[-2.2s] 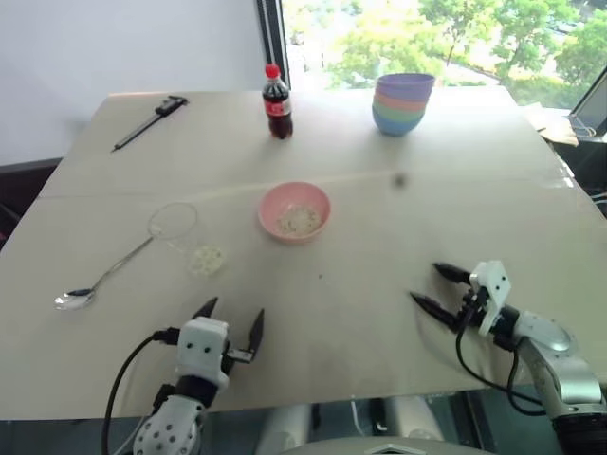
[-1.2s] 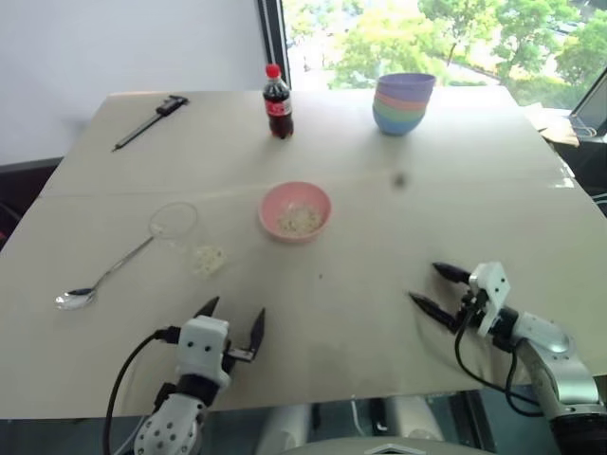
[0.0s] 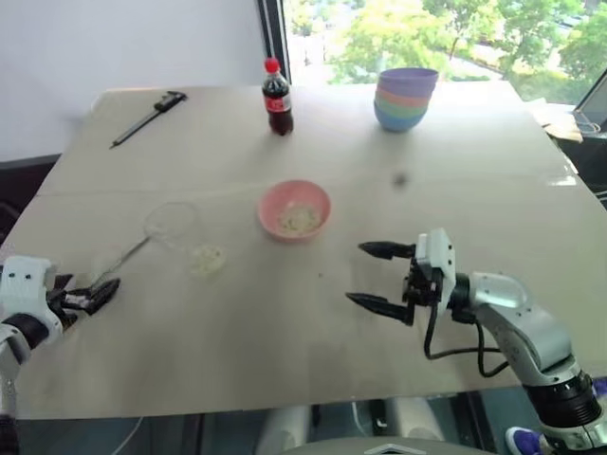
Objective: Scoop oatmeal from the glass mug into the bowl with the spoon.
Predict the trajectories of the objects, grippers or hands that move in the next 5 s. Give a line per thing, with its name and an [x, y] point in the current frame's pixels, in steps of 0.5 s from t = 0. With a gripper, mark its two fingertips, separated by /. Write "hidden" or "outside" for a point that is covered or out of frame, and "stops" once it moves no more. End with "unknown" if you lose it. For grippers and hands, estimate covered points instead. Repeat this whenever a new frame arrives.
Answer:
metal spoon: [100, 279] [97, 282] [110, 331] [174, 333] [280, 267] [277, 266] [270, 247] [264, 234] [262, 232] [264, 231] [279, 223]
glass mug: [188, 239] [182, 241] [187, 238] [188, 237] [182, 240] [182, 240] [182, 240] [181, 240] [178, 240] stops
left gripper: [74, 275]/[120, 279] [94, 281]/[105, 284] [110, 331]/[117, 332] [174, 332]/[180, 333] [282, 263]/[286, 265] [284, 259]/[289, 261] [271, 243]/[276, 245] [260, 230]/[265, 234] [259, 228]/[265, 232] [259, 233]/[270, 240] [206, 265]/[228, 270]
right gripper: [345, 294]/[358, 246] [345, 291]/[360, 245] [344, 292]/[357, 246] [335, 285]/[348, 246] [312, 260]/[333, 242] [293, 232]/[319, 224] [289, 224]/[310, 219] [288, 208]/[298, 206] [301, 204]/[307, 203] [296, 202]/[302, 200] [311, 193]/[316, 192]

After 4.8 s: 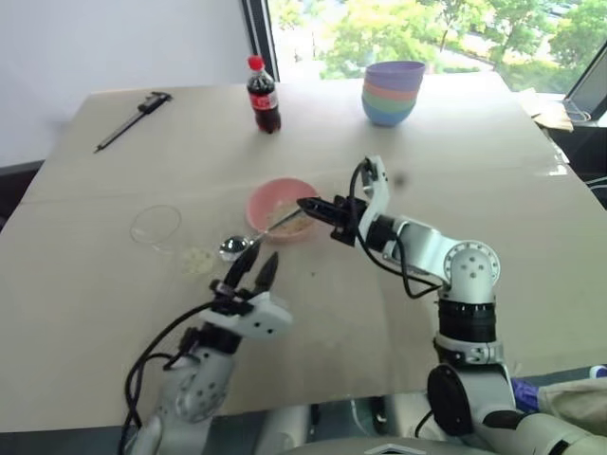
metal spoon: [266, 231] [299, 209] [309, 205] [316, 200] [316, 204] [316, 204] [269, 149] [285, 188] [268, 210] [260, 231] [254, 239]
glass mug: [175, 242] [177, 240] [175, 243] [175, 243] [175, 243] [178, 233] [245, 218] [264, 214] [255, 231] [251, 239] [247, 243]
pink bowl: [284, 209] [286, 209] [285, 209] [285, 209] [285, 209] [285, 209] [299, 204] [311, 196] [299, 205] stops
left gripper: [260, 241]/[277, 251] [124, 300]/[154, 299] [93, 260]/[154, 266] [107, 235]/[152, 246] [124, 224]/[159, 231] [142, 213]/[155, 222] [216, 195]/[223, 204] [240, 187]/[243, 196] [229, 205]/[231, 216] stops
right gripper: [296, 201]/[302, 199] [334, 182]/[339, 181] [345, 177]/[350, 176] [354, 173]/[358, 172] [353, 177]/[358, 176] [353, 178]/[358, 177] [309, 109]/[315, 108] [298, 158]/[303, 155] [274, 184]/[278, 179] [266, 203]/[269, 198] [263, 212]/[267, 207]

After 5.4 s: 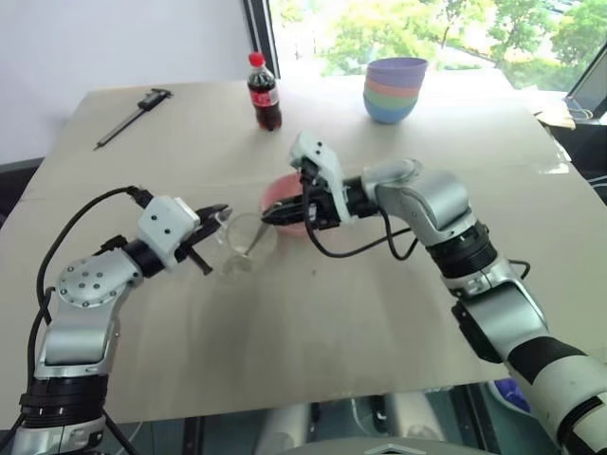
metal spoon: [249, 246] [251, 246] [248, 241] [250, 231] [255, 216] [260, 206] [270, 195] [291, 172] [306, 170] [299, 174] [287, 156]
glass mug: [245, 246] [244, 248] [233, 250] [226, 251] [224, 251] [223, 251] [219, 251] [210, 254] [200, 259] [187, 245] [195, 227]
left gripper: [228, 205]/[231, 210] [227, 206]/[230, 212] [212, 210]/[216, 215] [202, 213]/[207, 219] [196, 217]/[202, 221] [192, 218]/[198, 223] [187, 216]/[193, 222] [175, 220]/[181, 225] [161, 228]/[169, 233] [145, 222]/[153, 226] [152, 209]/[161, 214]
right gripper: [261, 219]/[265, 214] [268, 215]/[273, 211] [275, 202]/[279, 199] [281, 190]/[286, 187] [291, 178]/[296, 176] [298, 168]/[302, 166] [309, 159]/[314, 157] [328, 141]/[333, 139] [337, 140]/[341, 137] [316, 146]/[321, 141] [309, 127]/[314, 122]

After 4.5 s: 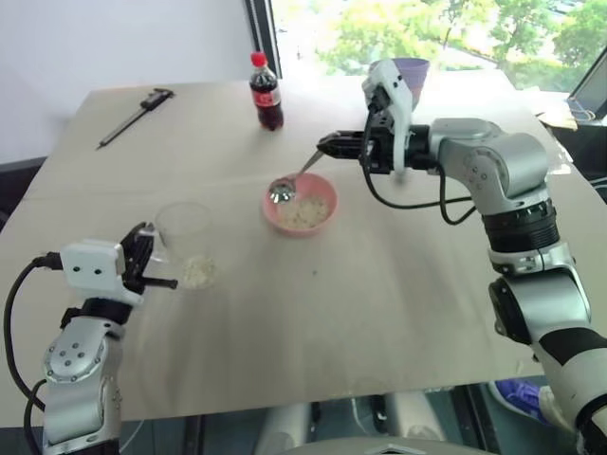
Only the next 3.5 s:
metal spoon: [299, 174] [287, 156] [254, 147] [240, 172] [227, 196] [229, 199] [234, 198] [235, 198]
glass mug: [187, 245] [195, 227] [201, 220] [208, 213] [215, 206] [222, 203] [227, 203] [229, 203]
left gripper: [145, 222]/[153, 226] [152, 209]/[161, 214] [159, 204]/[167, 208] [167, 199]/[176, 202] [176, 193]/[184, 196] [182, 187]/[197, 190] [179, 193]/[205, 196] [173, 201]/[206, 204]
right gripper: [316, 146]/[321, 141] [309, 127]/[314, 122] [285, 104]/[295, 97] [277, 114]/[294, 103] [269, 124]/[292, 108] [279, 127]/[304, 112] [288, 134]/[312, 120] [291, 145]/[315, 132]

